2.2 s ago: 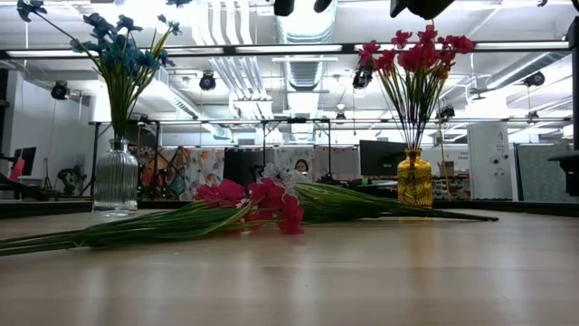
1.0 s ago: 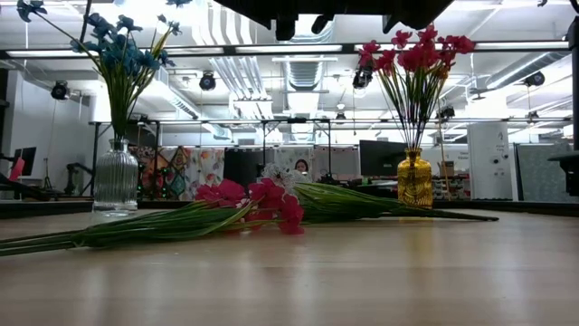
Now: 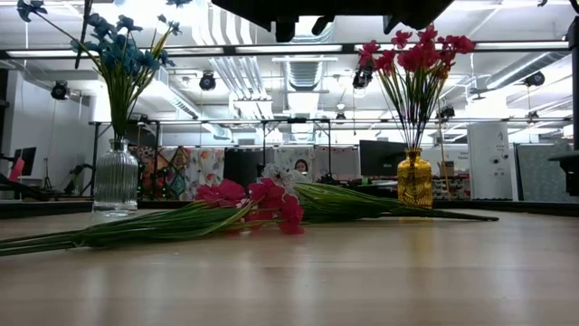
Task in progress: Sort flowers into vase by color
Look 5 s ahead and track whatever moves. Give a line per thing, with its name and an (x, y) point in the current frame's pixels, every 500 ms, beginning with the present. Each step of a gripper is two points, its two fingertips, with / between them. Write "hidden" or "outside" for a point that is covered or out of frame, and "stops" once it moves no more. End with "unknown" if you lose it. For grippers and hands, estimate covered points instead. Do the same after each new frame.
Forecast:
blue flower bunch: (88, 13) (90, 14) (93, 14) (95, 14) (98, 13) (105, 14) (105, 20) (106, 25) (105, 24) (105, 19) (104, 16)
robot's left gripper: outside outside outside outside outside outside outside outside (131, 24)/(131, 24) (131, 22)/(131, 22) outside

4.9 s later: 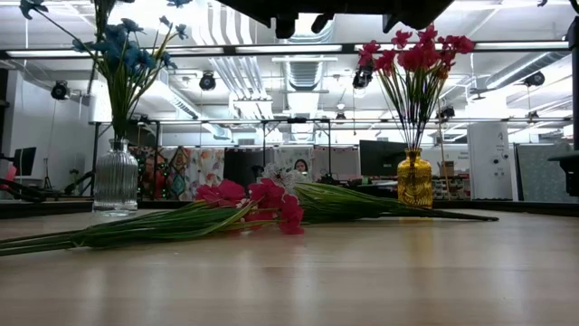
blue flower bunch: (104, 14) (105, 24) (111, 17) (114, 14) (112, 21) (111, 27) (111, 34) (113, 40) stops
robot's left gripper: outside (131, 7)/(132, 7) outside outside outside outside (146, 11)/(146, 11) (146, 17)/(146, 17) (145, 16)/(145, 16) (144, 7)/(144, 7) (146, 15)/(146, 15)
robot's right gripper: outside outside outside/(212, 1) stops

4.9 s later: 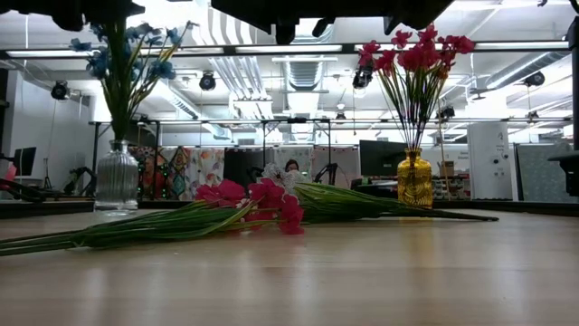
blue flower bunch: (115, 41) (114, 43) (113, 52) (112, 65) (110, 70) (107, 69) (104, 70) (103, 71) (102, 72) (103, 77) (104, 79)
blue flower bunch: (127, 89) (124, 90) (121, 90) (117, 92) (114, 93) stops
clear ribbed glass vase: (117, 178) (113, 178) (112, 178) (110, 179) (108, 179) (106, 179) (105, 179) stops
robot's left gripper: (145, 7)/(145, 7) (147, 21)/(147, 21) (146, 30)/(146, 30) (147, 35)/(147, 35) (145, 43)/(145, 43) (138, 40)/(138, 40) (136, 46)/(136, 46) (135, 49)/(135, 49) (134, 56)/(134, 56) (134, 64)/(134, 64) (137, 69)/(137, 69)
robot's right gripper: outside/(212, 1) outside/(212, 1) outside/(212, 4) outside/(212, 5) outside/(212, 6) (206, 3)/(217, 17) outside/(232, 10) (248, 2)/(258, 11) (252, 30)/(264, 37) stops

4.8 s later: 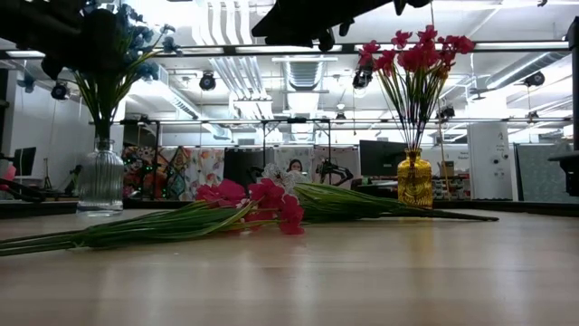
robot's left gripper: (136, 68)/(136, 68) (138, 71)/(141, 70) (136, 70)/(148, 66) (140, 57)/(155, 48) (133, 80)/(146, 71) (133, 76)/(145, 64) (132, 75)/(145, 62) (132, 72)/(145, 56) (131, 76)/(145, 53) (127, 55)/(135, 24) (115, 46)/(117, 10)
robot's right gripper: (253, 34)/(264, 41) (254, 36)/(265, 43) (254, 38)/(265, 45) (255, 41)/(266, 47) (255, 41)/(266, 48) (251, 37)/(261, 45) (206, 27)/(215, 41) (147, 36)/(160, 50) (126, 58)/(141, 70) (134, 72)/(150, 82) (137, 74)/(152, 84)

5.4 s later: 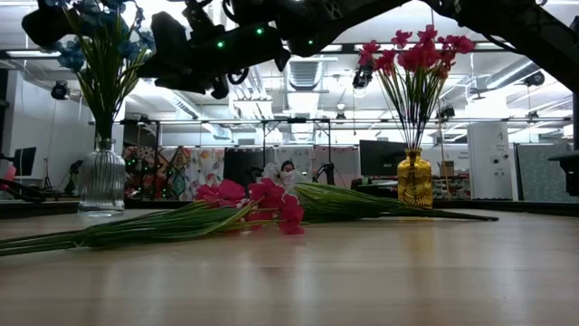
robot's left gripper: (108, 36)/outside (100, 20)/outside (103, 11)/outside (105, 12)/outside (106, 13)/outside outside outside outside outside outside outside
robot's right gripper: (138, 69)/(153, 79) (141, 64)/(156, 74) (145, 63)/(160, 73) (145, 70)/(163, 82) (168, 103)/(189, 112) (199, 117)/(215, 124) (262, 110)/(262, 122) (308, 70)/(298, 90) (341, 54)/(325, 75) (362, 57)/(340, 79) (429, 34)/(383, 67)

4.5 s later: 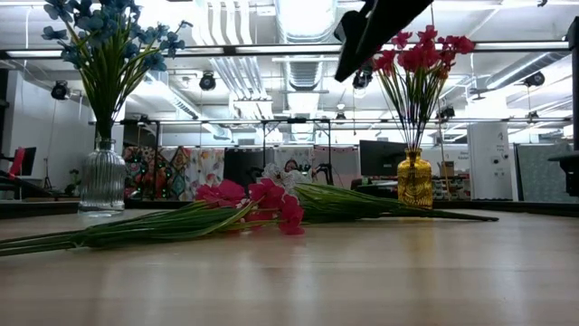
pink flower bunch: (176, 221) (176, 221) (176, 221) (176, 221) (176, 221) (171, 219) (213, 154) (263, 121) (259, 191) (240, 225) (240, 225)
robot's left gripper: outside outside outside outside/(35, 285) (3, 249)/(50, 264) (34, 242)/(42, 243) (78, 161)/(78, 161) outside (109, 61)/(109, 61) (170, 170)/(180, 168) (179, 215)/(221, 216)
robot's right gripper: (362, 57)/(340, 79) (429, 34)/(383, 67) (535, 16)/(451, 58) outside/(470, 54) outside/(462, 51) outside/(469, 39) outside/(505, 13) outside outside outside outside

